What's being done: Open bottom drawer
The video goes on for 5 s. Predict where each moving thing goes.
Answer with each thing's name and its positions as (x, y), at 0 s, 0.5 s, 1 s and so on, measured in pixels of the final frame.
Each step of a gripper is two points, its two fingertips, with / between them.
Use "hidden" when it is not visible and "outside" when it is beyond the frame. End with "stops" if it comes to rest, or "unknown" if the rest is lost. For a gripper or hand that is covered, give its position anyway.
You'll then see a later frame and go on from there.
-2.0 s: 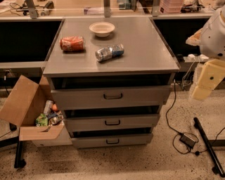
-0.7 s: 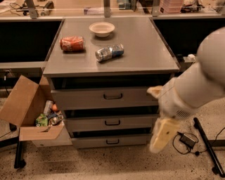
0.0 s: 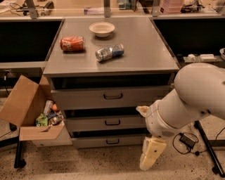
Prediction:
robot gripper with yellow fingers: (137, 108)/(143, 168) (137, 124)/(145, 175) (137, 138)/(146, 179) (136, 142)/(145, 179) (136, 144)/(144, 178) (135, 140)/(143, 172) (134, 137)/(142, 168) (133, 133)/(140, 161) (131, 135)/(140, 162) (130, 134)/(139, 160) (129, 133)/(138, 159)

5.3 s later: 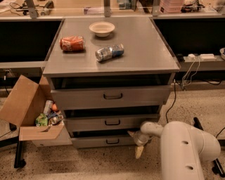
gray drawer with black handle: (112, 139) (112, 139) (112, 140) (112, 142) (112, 144) (112, 146) (112, 146) (113, 147) (113, 148) (113, 150) (113, 153)
robot gripper with yellow fingers: (128, 132)/(137, 158) (128, 132)/(136, 158) (129, 134)/(134, 155) (129, 138)/(133, 152) (130, 141)/(133, 153) (131, 144)/(133, 154) (131, 145)/(133, 156) (131, 146)/(135, 159) (131, 148)/(139, 169) (132, 151)/(141, 175) (134, 158)/(138, 174)

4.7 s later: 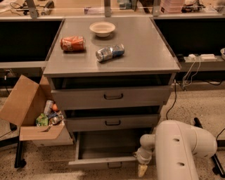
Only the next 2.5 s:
gray drawer with black handle: (113, 151) (113, 153) (113, 156) (114, 157) stops
robot gripper with yellow fingers: (133, 154)/(140, 176) (134, 160)/(137, 173) (134, 164)/(137, 175) (135, 167)/(138, 178) (134, 167)/(140, 179) (133, 163)/(143, 179)

